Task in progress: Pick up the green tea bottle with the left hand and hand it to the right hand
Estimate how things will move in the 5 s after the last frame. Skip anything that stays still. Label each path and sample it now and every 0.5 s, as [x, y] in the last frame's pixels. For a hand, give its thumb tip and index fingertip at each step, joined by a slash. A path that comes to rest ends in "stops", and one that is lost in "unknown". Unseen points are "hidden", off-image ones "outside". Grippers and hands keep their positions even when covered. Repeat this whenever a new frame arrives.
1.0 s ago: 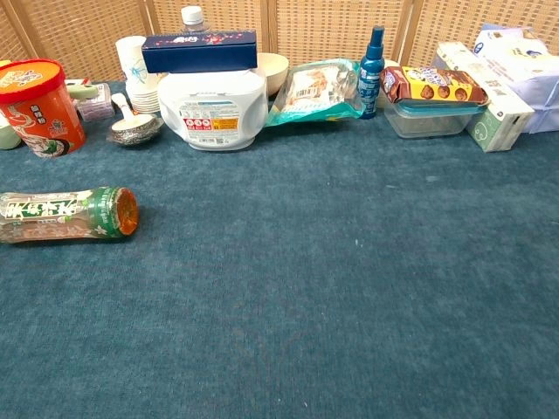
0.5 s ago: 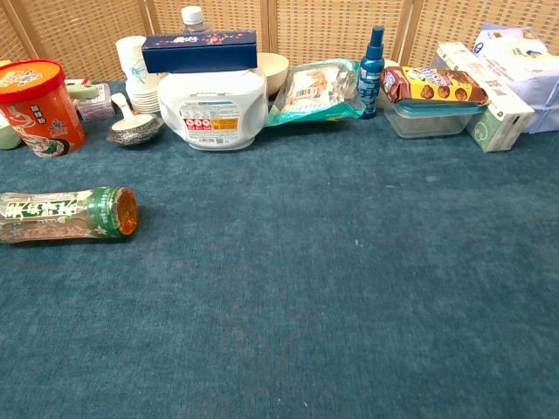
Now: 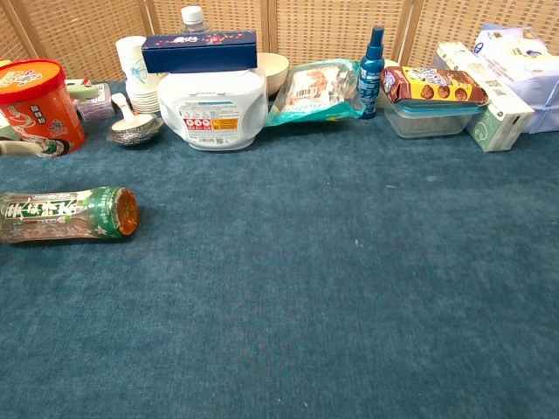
green tea bottle: [58, 216] [58, 216] [57, 216] [64, 175] [137, 113] [265, 119] [366, 104] [393, 108] [408, 116] [416, 117] [418, 115]
left robot hand: [0, 238]/[42, 149] [33, 252]/[82, 162] [43, 256]/[64, 189] [59, 220]/[77, 147] [130, 168]/[162, 82] [249, 170]/[280, 91] [330, 152]/[375, 73] [355, 155]/[401, 74] [370, 164]/[412, 82] [379, 167]/[415, 85] [381, 167]/[412, 84]
right robot hand: outside outside outside outside outside outside [552, 209]/[499, 74] [516, 213]/[473, 79] [477, 202]/[448, 80] [448, 179]/[432, 76] [420, 149]/[424, 73]

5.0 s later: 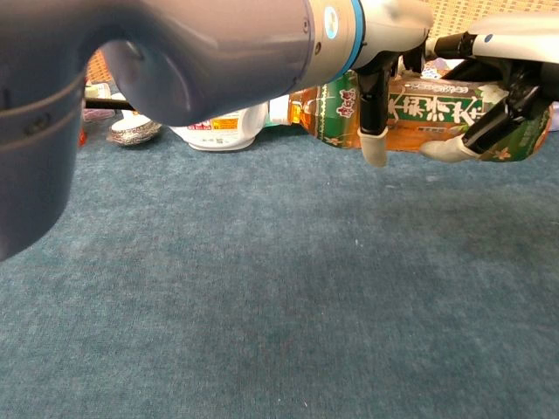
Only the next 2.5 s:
green tea bottle: [418, 115] [430, 125] [454, 130] [482, 88] [490, 36] [480, 21]
left robot hand: [381, 167]/[412, 84] [386, 161]/[418, 83] [348, 137]/[406, 26] [211, 76]/[259, 0] [54, 88]/[87, 0] outside
right robot hand: [420, 149]/[424, 73] [427, 164]/[425, 88] [447, 165]/[454, 99] [477, 127]/[493, 65] [477, 76]/[510, 14] [445, 43]/[489, 0]

